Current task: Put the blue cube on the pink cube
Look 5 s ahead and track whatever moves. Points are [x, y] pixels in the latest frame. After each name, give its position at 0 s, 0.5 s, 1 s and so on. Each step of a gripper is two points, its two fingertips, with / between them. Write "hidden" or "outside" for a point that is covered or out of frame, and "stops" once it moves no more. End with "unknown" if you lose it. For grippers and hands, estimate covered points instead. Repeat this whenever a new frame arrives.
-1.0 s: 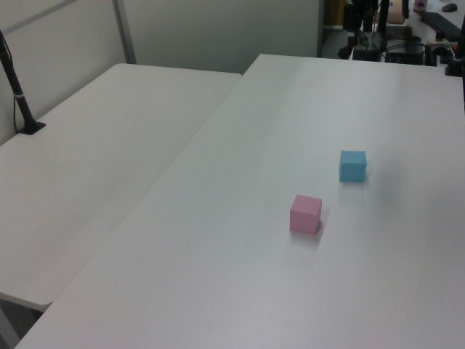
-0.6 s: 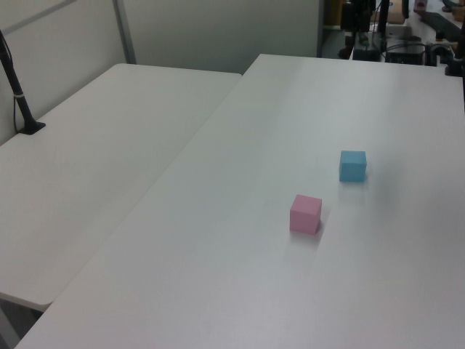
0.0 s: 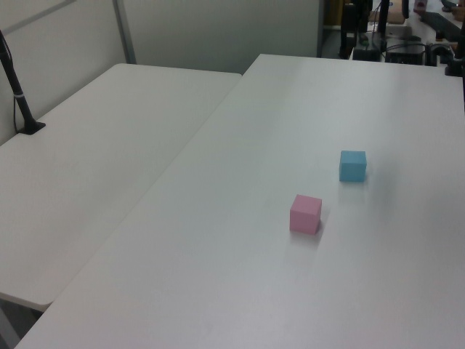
blue cube: [352, 166] [352, 166] [352, 166] [352, 166] [353, 167] [353, 168] [344, 150] [331, 172] [311, 186] [304, 192] [302, 191]
gripper: [363, 33]/[351, 47] [364, 46]/[361, 60] [368, 90]/[373, 104] [360, 134]/[366, 152] [354, 152]/[358, 170] [355, 159]/[357, 171] [348, 142]/[349, 153] [337, 158]/[333, 171] [317, 176]/[312, 189] [310, 180]/[304, 194] [308, 166]/[295, 189]

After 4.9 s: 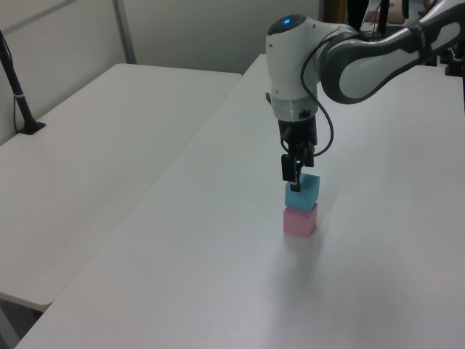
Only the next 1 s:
gripper: [309, 168]/[296, 191] [341, 93]/[323, 112] [361, 45]/[346, 60]

